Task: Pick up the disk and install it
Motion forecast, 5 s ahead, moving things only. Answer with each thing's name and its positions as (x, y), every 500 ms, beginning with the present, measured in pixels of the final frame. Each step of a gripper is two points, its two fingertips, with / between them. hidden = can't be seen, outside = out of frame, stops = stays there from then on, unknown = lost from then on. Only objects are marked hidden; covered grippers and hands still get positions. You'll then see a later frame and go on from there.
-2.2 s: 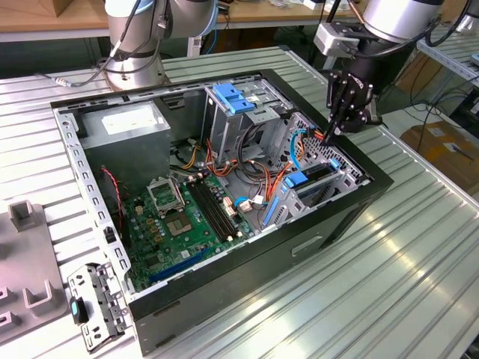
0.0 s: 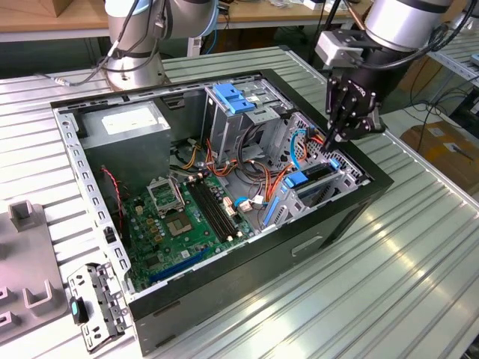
black power connector with red and orange wires: (323, 147) (323, 148) (323, 148) (323, 149) (323, 150) (323, 150) (322, 151) (321, 152) (320, 154) (319, 156) (319, 158)
gripper: (331, 143)/(332, 146) (330, 143)/(332, 146) (330, 144)/(332, 146) (329, 144)/(332, 147) (329, 145)/(332, 148) (329, 145)/(331, 148) (329, 145)/(331, 148) (328, 146)/(330, 149) (326, 148)/(329, 151) (324, 151)/(327, 153) (325, 153)/(327, 155)

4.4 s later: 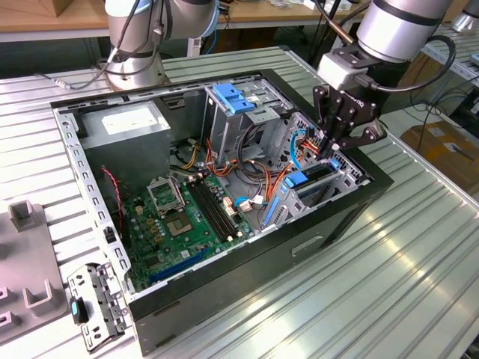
gripper: (325, 150)/(327, 153) (325, 152)/(327, 155) (325, 155)/(327, 157) (324, 156)/(327, 159) (324, 157)/(326, 160) (323, 158)/(326, 161) (322, 159)/(325, 162) (322, 160)/(325, 163) (322, 156)/(328, 162) (327, 157)/(327, 157) (327, 157)/(327, 157)

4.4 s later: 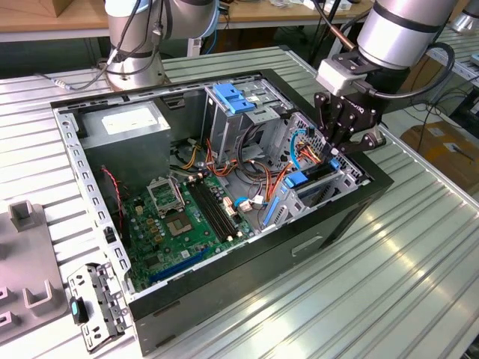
gripper: (326, 156)/(328, 158) (327, 157)/(327, 157) (327, 157)/(327, 157) (327, 157)/(327, 157) (325, 158)/(325, 158) (319, 160)/(319, 161) (310, 164)/(311, 164) (310, 162)/(310, 163) (314, 156)/(314, 156) (319, 147)/(319, 147) (321, 141)/(322, 141)

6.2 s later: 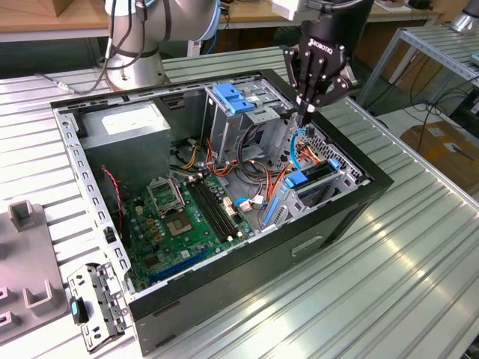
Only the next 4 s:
gripper: (305, 121)/(305, 122) (299, 114)/(300, 114) (294, 106)/(294, 106) (291, 102)/(291, 102) (291, 102)/(292, 102) (291, 102)/(292, 102) (291, 102)/(292, 102) (295, 106)/(296, 106) (299, 117)/(299, 117)

